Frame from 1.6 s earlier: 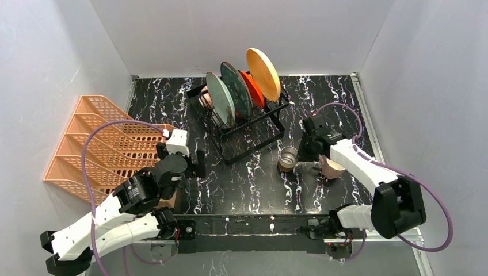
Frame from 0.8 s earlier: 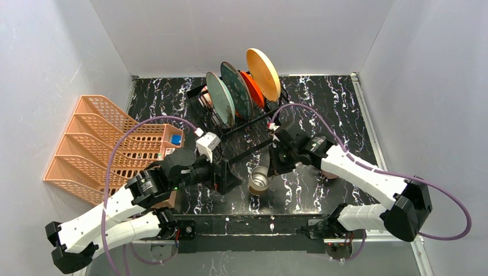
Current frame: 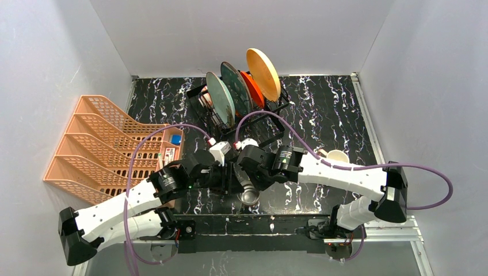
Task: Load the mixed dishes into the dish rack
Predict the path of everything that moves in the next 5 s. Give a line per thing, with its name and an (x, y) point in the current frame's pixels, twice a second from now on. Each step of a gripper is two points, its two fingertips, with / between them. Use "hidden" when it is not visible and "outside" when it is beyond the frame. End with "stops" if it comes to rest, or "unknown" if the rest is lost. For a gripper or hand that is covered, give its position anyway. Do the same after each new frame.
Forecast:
cream cup with brown patch and metal interior: (249, 194) (248, 193) (249, 192) (261, 189) (274, 187) (284, 189) (288, 193) (283, 197) (278, 191) (272, 184) (255, 195)
robot's left gripper: (237, 188)/(243, 190) (238, 191)/(240, 191) (239, 188)/(241, 189) (237, 189)/(237, 189) (235, 188)/(237, 189) (234, 188)/(247, 189) (242, 192)/(255, 193) (245, 194)/(257, 195) (243, 196)/(256, 197) (241, 185)/(256, 188) (232, 172)/(249, 176)
robot's right gripper: (257, 186)/(257, 186) (255, 185)/(255, 185) (256, 183)/(256, 183) (244, 178)/(255, 173) (255, 175)/(270, 170) (283, 169)/(302, 170) (284, 176)/(301, 180) (276, 187)/(288, 191) (276, 186)/(276, 186) (270, 174)/(270, 174) (252, 198)/(252, 198)

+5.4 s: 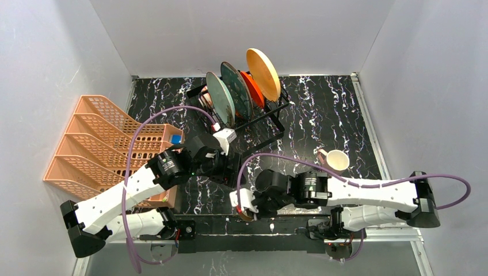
cream cup with brown patch and metal interior: (248, 210) hidden hidden hidden hidden hidden (241, 194) (244, 177) (232, 165) (211, 157) (203, 159)
robot's left gripper: (229, 175)/(245, 181) (231, 185)/(242, 192) (237, 192)/(238, 192) (239, 189)/(240, 190) (236, 189)/(237, 190) (235, 188)/(236, 189) (230, 189)/(231, 190) (234, 174)/(235, 175) (226, 161)/(227, 161) (210, 152)/(210, 152) (203, 153)/(203, 153)
robot's right gripper: (251, 216)/(251, 216) (247, 211)/(247, 211) (244, 209)/(244, 209) (245, 206)/(245, 206) (239, 203)/(239, 203) (233, 197)/(232, 184) (245, 185)/(252, 164) (253, 184)/(267, 168) (249, 177)/(258, 169) (222, 170)/(230, 162) (210, 156)/(215, 148)

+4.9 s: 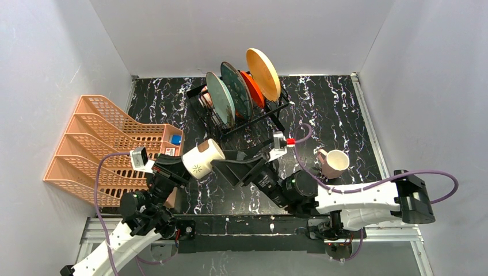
cream cup with brown patch and metal interior: (203, 159) (202, 160) (204, 158) (218, 154) (231, 150) (247, 153) (254, 148) (251, 143) (246, 139) (238, 142) (234, 143)
robot's left gripper: (204, 153)/(203, 153) (203, 152)/(202, 153) (201, 150)/(201, 151) (202, 149)/(202, 151) (202, 146)/(205, 157) (189, 148)/(202, 158) (185, 149)/(205, 161) (183, 151)/(204, 163) stops
robot's right gripper: (212, 159)/(218, 151) (203, 154)/(208, 145) (205, 156)/(209, 148) (206, 155)/(210, 148) (234, 148)/(239, 139) (242, 153)/(257, 143) (247, 147)/(263, 140) (250, 136)/(265, 130) (239, 138)/(253, 131) (231, 140)/(244, 132) (228, 142)/(240, 134)

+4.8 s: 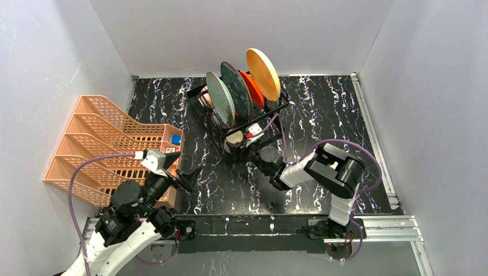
pink mug: hidden hidden hidden (333, 163) hidden (333, 163) (333, 163) (332, 164) (327, 164) (311, 158) (275, 163)
robot's left gripper: (181, 152)/(203, 164) (181, 152)/(203, 164) (181, 152)/(203, 164) (181, 152)/(203, 164) (183, 153)/(204, 165) (183, 154)/(203, 167) (181, 155)/(201, 169) (182, 156)/(202, 170) (182, 156)/(202, 170) (188, 154)/(208, 167) (207, 152)/(223, 167)
robot's right gripper: (228, 140)/(240, 132) (228, 142)/(241, 134) (226, 143)/(243, 132) (239, 138)/(258, 129) (269, 145)/(291, 146) (314, 153)/(333, 160) (321, 155)/(335, 160) (320, 160)/(326, 163) (323, 161)/(323, 161) (306, 153)/(306, 153) (268, 163)/(268, 163)

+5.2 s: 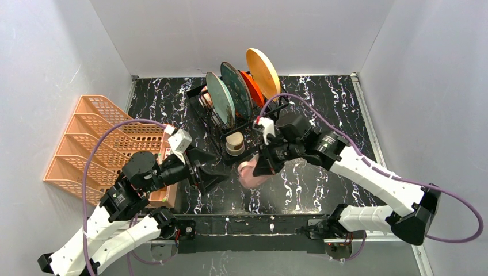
pink mug: (253, 172) (238, 200) (230, 212) (224, 211) (224, 210) (226, 211) (228, 208) (232, 203) (235, 189) (233, 174) (231, 168)
robot's left gripper: (217, 157)/(229, 175) (227, 171)/(234, 187) (226, 180)/(233, 193) (227, 193)/(231, 201) (226, 194)/(227, 197) (225, 193)/(226, 195) (221, 195)/(222, 196) (223, 195)/(224, 196) (226, 180)/(228, 181) (219, 164)/(221, 165) (216, 157)/(217, 157)
robot's right gripper: (254, 173)/(254, 173) (239, 207)/(239, 207) (240, 222)/(240, 222) (233, 220)/(233, 220) (229, 217)/(229, 217) (228, 211)/(228, 211) (230, 201)/(225, 188) (237, 187)/(237, 168) (254, 178)/(268, 155) (269, 164)/(284, 158) (254, 160)/(261, 161)

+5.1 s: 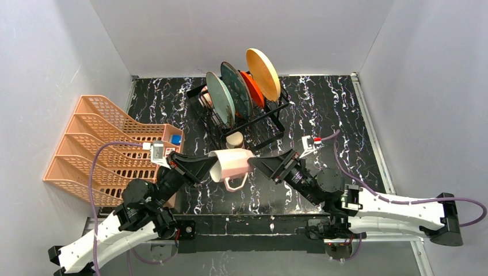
pink mug: (231, 166) (227, 159) (223, 154) (224, 156) (226, 157) (228, 158) (242, 154) (260, 147) (270, 141) (269, 133) (262, 132)
robot's left gripper: (216, 155)/(217, 156) (209, 151)/(209, 151) (209, 149)/(209, 149) (212, 149)/(212, 149) (214, 149)/(213, 149) (215, 149)/(213, 149) (212, 151)/(208, 153) (189, 150)/(195, 153) (179, 149)/(197, 154) (175, 150)/(197, 155) (174, 153)/(197, 158)
robot's right gripper: (249, 158)/(254, 160) (245, 162)/(246, 158) (239, 159)/(241, 153) (234, 154)/(235, 146) (232, 153)/(232, 144) (233, 154)/(234, 144) (247, 152)/(251, 142) (261, 142)/(278, 134) (263, 140)/(285, 135) (264, 125)/(284, 123) (257, 127)/(276, 124)

